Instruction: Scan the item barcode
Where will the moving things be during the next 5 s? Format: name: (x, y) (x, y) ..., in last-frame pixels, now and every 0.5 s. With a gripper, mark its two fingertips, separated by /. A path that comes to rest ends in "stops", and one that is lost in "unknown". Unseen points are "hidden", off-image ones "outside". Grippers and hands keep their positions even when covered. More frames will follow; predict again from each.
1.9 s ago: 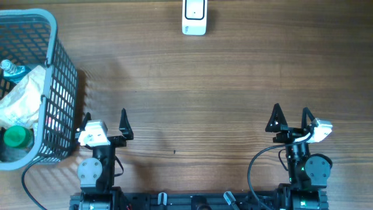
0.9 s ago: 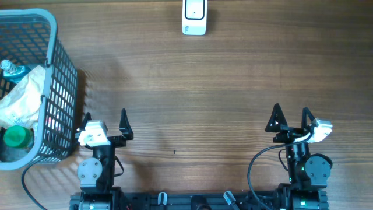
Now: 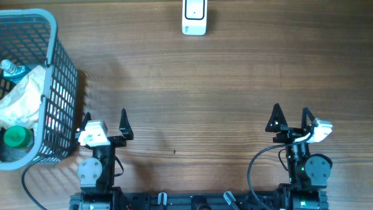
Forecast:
robot's left gripper: (91, 113)/(122, 110) (92, 113)/(122, 109) (99, 110)/(129, 109) (101, 103)/(132, 105) (78, 79)/(113, 75) (28, 52)/(72, 37) outside outside outside/(10, 101) outside/(18, 117) (5, 149)/(23, 120)

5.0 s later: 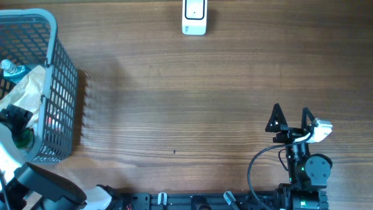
green-lidded jar: (22, 137) (23, 137) (24, 136) (24, 136) (24, 134) (24, 134) (24, 134) (24, 135) (23, 125) (19, 110) (16, 91)
robot's left gripper: (5, 149)/(23, 120) (7, 146)/(23, 118) (16, 145)/(28, 122) (20, 145)/(30, 124) (10, 142)/(20, 119) (7, 143)/(19, 114) (19, 142)/(28, 122) (21, 141)/(28, 123) (17, 135)/(24, 117) (5, 120)/(11, 100) outside/(5, 86)

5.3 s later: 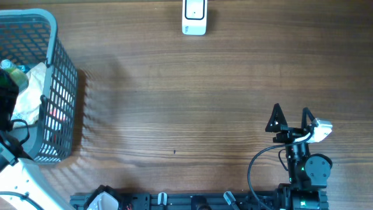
green-lidded jar: (15, 80) (14, 67) (72, 44) (124, 48) (146, 76) (149, 86) stops
robot's left gripper: outside/(2, 74) outside/(4, 60) (62, 45)/(74, 35) (115, 49)/(130, 40) (135, 72)/(151, 66) (139, 79)/(157, 78) (136, 83)/(163, 81) (92, 33)/(129, 25) outside/(1, 58) outside/(9, 50) (3, 79)/(22, 54)

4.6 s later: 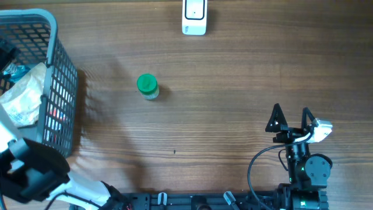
blue mouthwash bottle: (17, 72) (19, 72) (19, 72) (20, 72) (19, 71) (27, 62) (45, 42) (64, 22) (117, 20) (171, 38) (183, 62)
robot's left gripper: outside/(11, 49) (5, 81)/(22, 55) (11, 78)/(18, 59) (12, 72)/(15, 64) (12, 69)/(14, 64) (1, 63)/(3, 57) outside (7, 20)/(10, 13) (106, 6)/(110, 2) (167, 26)/(172, 23) (175, 50)/(180, 48)

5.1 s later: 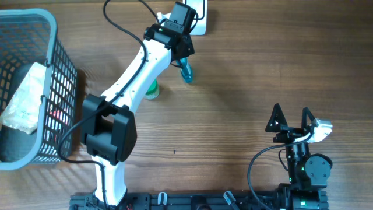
blue mouthwash bottle: (184, 67) (184, 76) (184, 80) stops
white plastic pouch: (26, 99) (26, 99) (26, 99) (26, 99) (26, 99) (27, 99) (29, 100) (29, 100) (29, 100) (29, 99) (26, 87)
robot's left gripper: (177, 50)/(182, 48) (177, 53)/(186, 50) (173, 52)/(191, 49) (15, 28)/outside outside (23, 125)/(31, 96) (33, 133)/(36, 104) (38, 134)/(36, 105) (44, 138)/(37, 110) (37, 123)/(35, 116) (37, 117)/(37, 116)

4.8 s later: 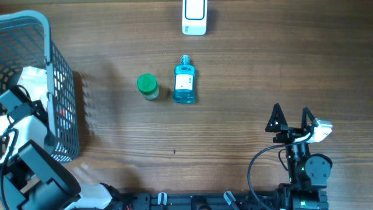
white plastic pouch: (29, 99) (21, 70) (13, 41) (102, 67) (190, 93) (212, 103) (217, 109) stops
robot's left gripper: (36, 118)/(36, 117) (19, 106)/(19, 105) outside (77, 49)/(78, 49) (171, 94)/(171, 94) (178, 113)/(188, 109) (130, 79)/(159, 64) outside/(12, 95) outside/(1, 93) (10, 111)/(36, 90) (8, 115)/(40, 104)

